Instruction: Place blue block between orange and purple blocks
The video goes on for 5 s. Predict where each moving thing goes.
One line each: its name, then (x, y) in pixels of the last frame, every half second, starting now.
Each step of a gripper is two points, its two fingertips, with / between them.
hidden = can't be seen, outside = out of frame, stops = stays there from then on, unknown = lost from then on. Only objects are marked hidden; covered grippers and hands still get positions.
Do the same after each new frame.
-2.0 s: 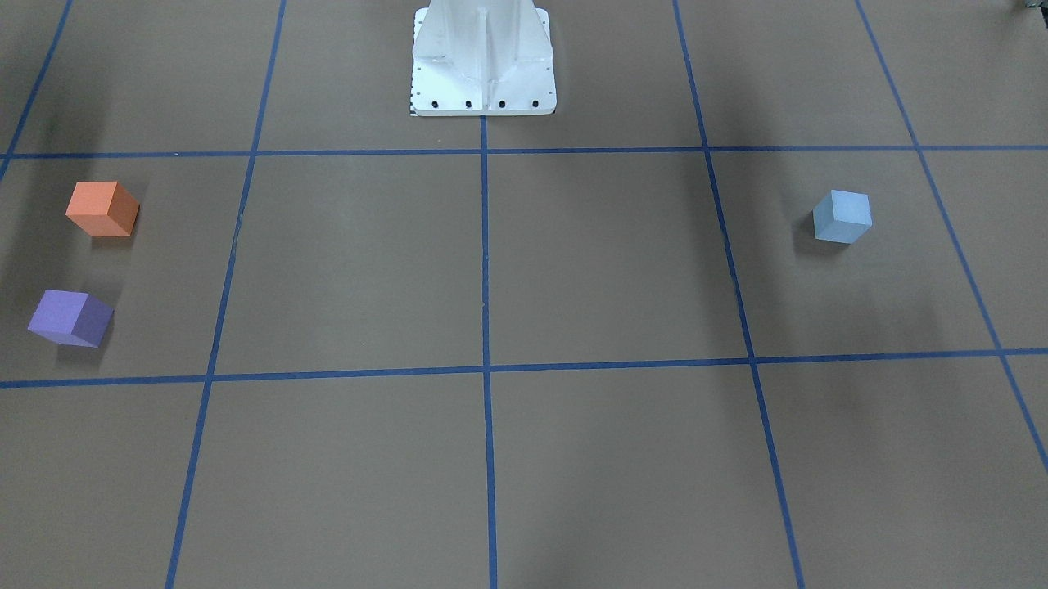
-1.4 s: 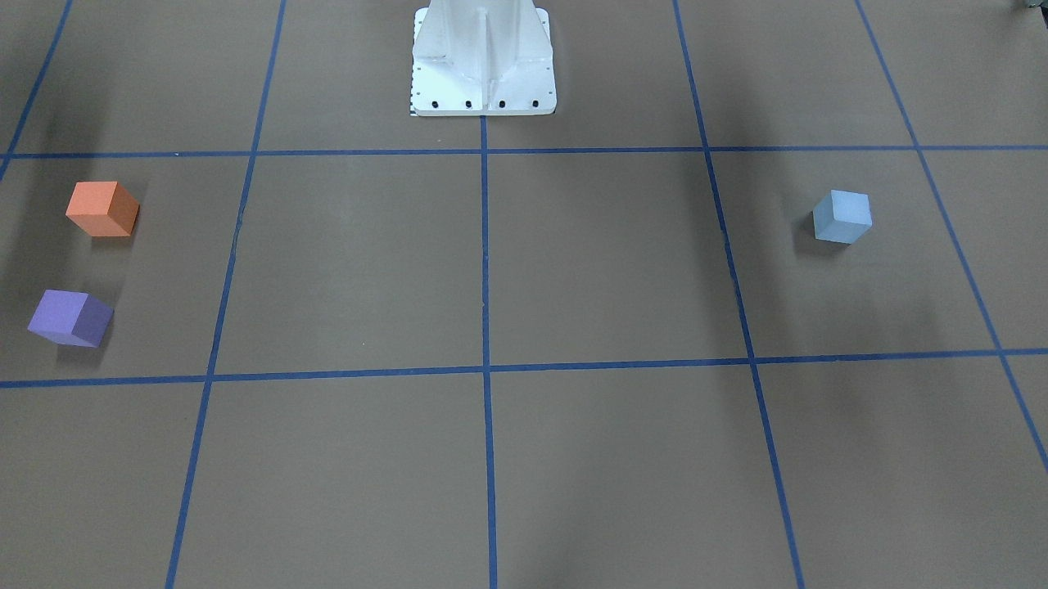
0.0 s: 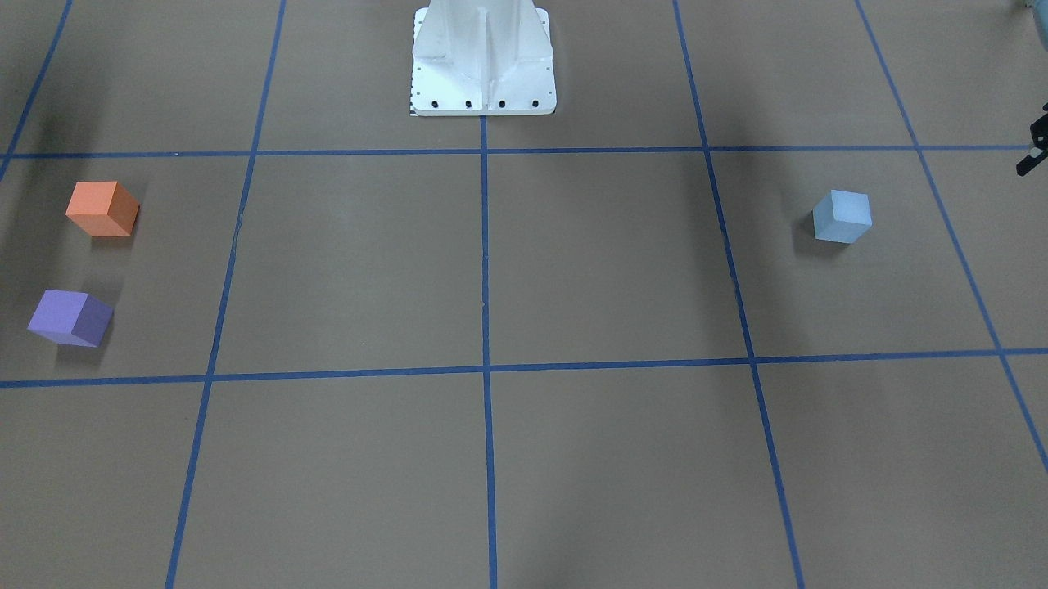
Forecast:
light blue block: (842, 216) (842, 216) (842, 217) (844, 218) (842, 219) (803, 223) (686, 242) (577, 259) (524, 262) (488, 263) (488, 263)
robot's left gripper: outside/(1020, 175) (964, 210)/(913, 188) (877, 220)/(826, 208) (871, 222)/(820, 212) (857, 226)/(821, 219) (834, 223)/(801, 215) (747, 244)/(710, 236) (589, 260)/(553, 256) (522, 269)/(485, 267) (505, 263)/(467, 262) (513, 262)/(457, 260)

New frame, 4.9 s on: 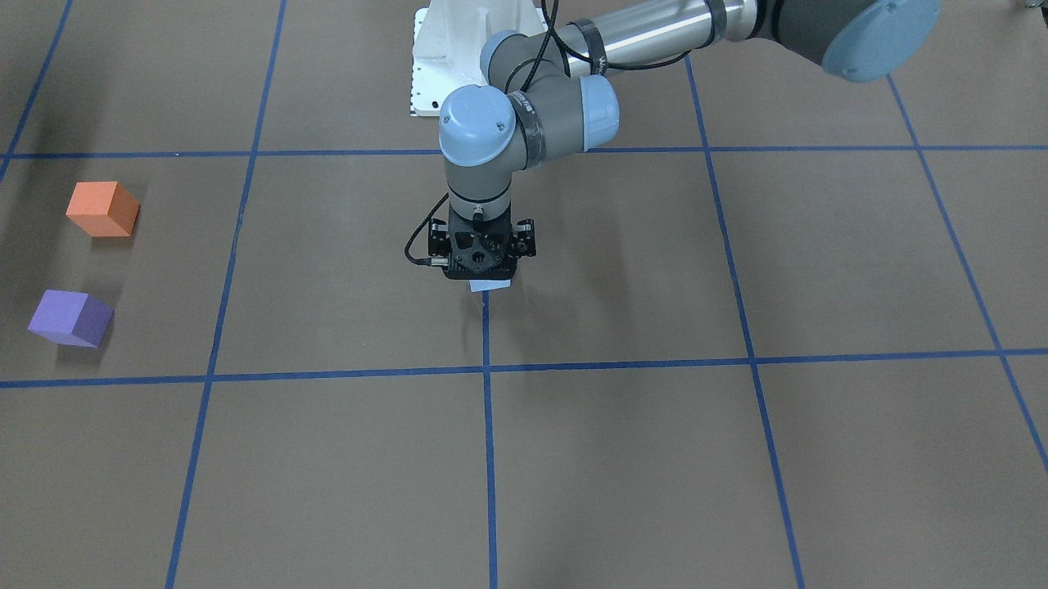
light blue block: (488, 263) (488, 263) (488, 263) (488, 263) (488, 263) (488, 263) (487, 264) (485, 265) (473, 270) (444, 282) (256, 292)
robot's left gripper: (512, 262)/(456, 261) (555, 250)/(491, 244) (674, 234)/(607, 230) (854, 249)/(782, 245) outside/(1010, 219) outside outside stops
robot's right gripper: outside outside (58, 235)/outside (302, 237)/(234, 249) (439, 230)/(374, 236) (502, 243)/(440, 244) (523, 250)/(465, 254) (515, 248)/(460, 255) (508, 253)/(466, 259) (475, 271)/(436, 276) (299, 285)/(255, 291)

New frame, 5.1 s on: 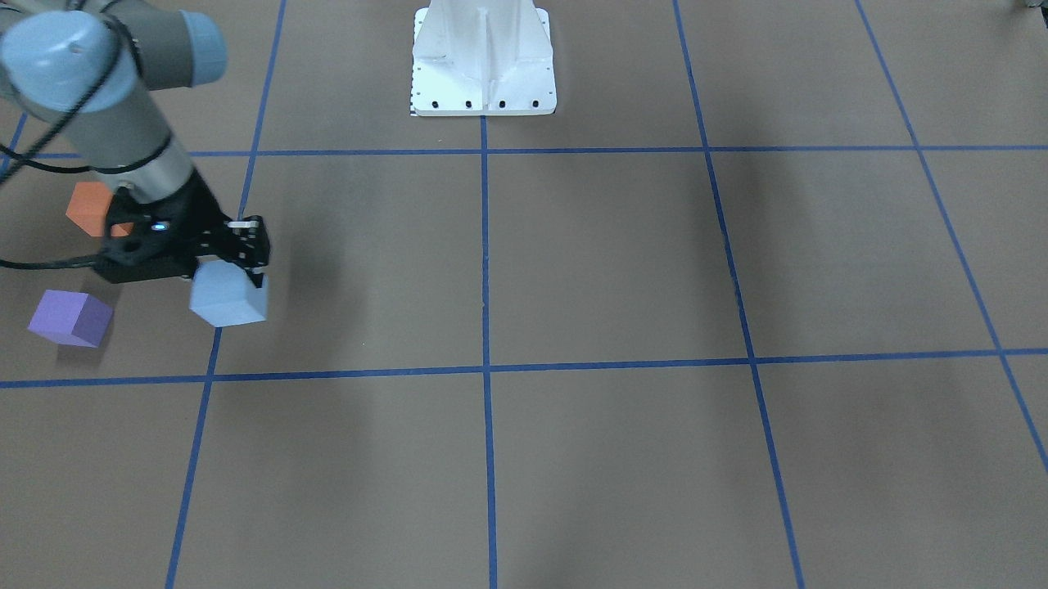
light blue block: (229, 293) (82, 276) (34, 265) (63, 259) (74, 252) (83, 253) (93, 254) (102, 255) stops
robot's right gripper: (267, 285)/(222, 291) (69, 268)/(22, 271) (74, 258)/(34, 257) (104, 256)/(67, 253) (114, 249)/(77, 247) (131, 248)/(95, 246) (132, 248)/(96, 247) (140, 244)/(89, 245) (83, 243)/(23, 248) outside outside

